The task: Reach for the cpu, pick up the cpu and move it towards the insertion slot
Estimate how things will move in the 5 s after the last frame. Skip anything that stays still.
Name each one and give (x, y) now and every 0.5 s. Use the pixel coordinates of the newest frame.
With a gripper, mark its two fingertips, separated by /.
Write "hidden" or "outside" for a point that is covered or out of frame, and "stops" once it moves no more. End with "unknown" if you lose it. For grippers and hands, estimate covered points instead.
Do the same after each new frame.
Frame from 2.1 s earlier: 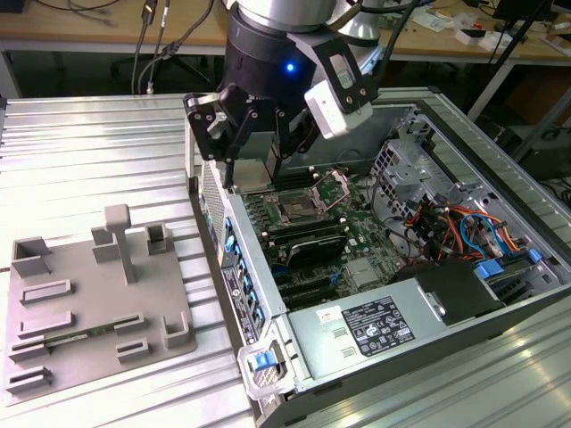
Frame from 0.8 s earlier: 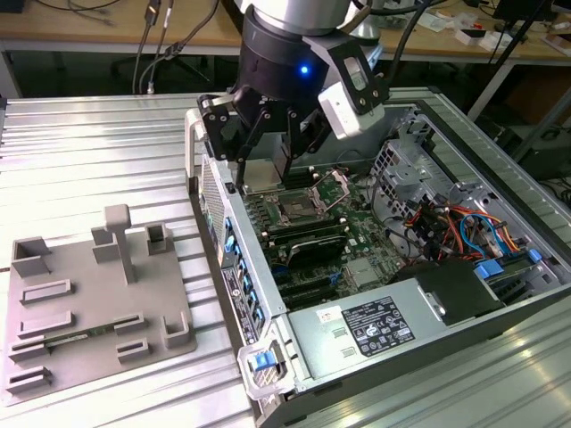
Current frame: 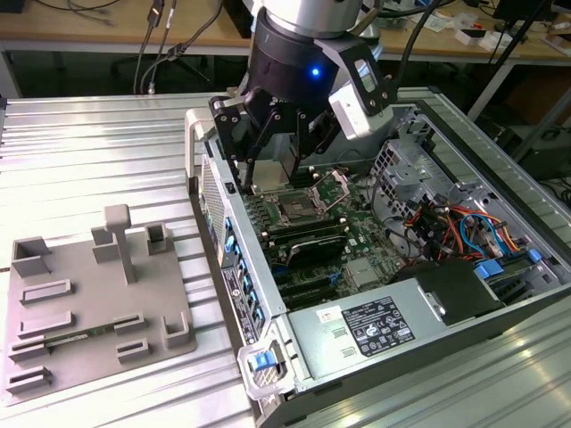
silver square CPU: (270, 175) (273, 174) (276, 174) (279, 173) (282, 172) (285, 170) (294, 168) (300, 165) (303, 164) (307, 163) (310, 163)
gripper: (282, 181)/(246, 185) (286, 181)/(250, 185) (288, 180)/(253, 184) (291, 178)/(256, 182) (294, 177)/(260, 181) (297, 175)/(263, 179) (301, 173)/(268, 177) (312, 171)/(279, 174) (314, 170)/(282, 173) (317, 169)/(285, 172) (320, 169)/(288, 172)

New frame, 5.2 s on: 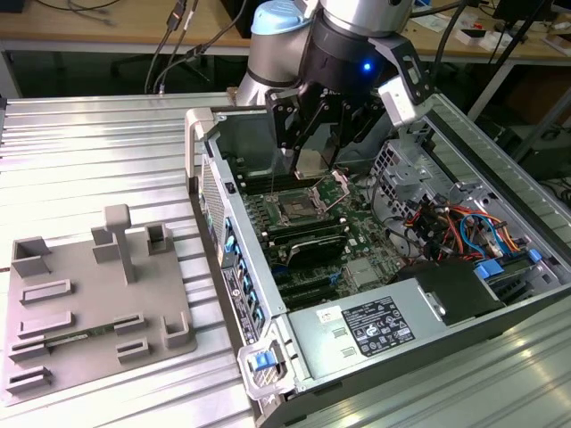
silver square CPU: (311, 162) (313, 162) (315, 162) (318, 162) (320, 161) (322, 160) (323, 159) stops
gripper: (321, 168)/(289, 172) (323, 168)/(291, 171) (325, 168)/(294, 171) (328, 167)/(297, 170) (330, 166)/(299, 169) (331, 165)/(301, 167) (332, 164)/(302, 167) stops

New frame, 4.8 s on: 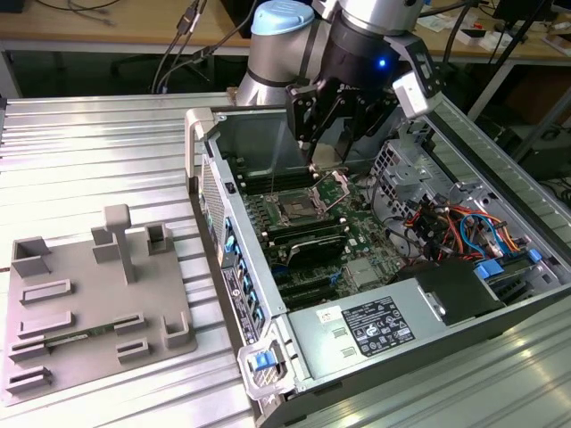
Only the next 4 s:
silver square CPU: (326, 157) (325, 156) (324, 155) (324, 154) (323, 153) (322, 152) (321, 149) (318, 142) (315, 136)
gripper: (335, 161)/(305, 164) (334, 160)/(304, 163) (333, 160)/(304, 162) (333, 159)/(303, 161) (332, 159)/(303, 161) (332, 157)/(303, 159) (331, 156)/(302, 158) (329, 149)/(300, 151) (325, 140)/(297, 141)

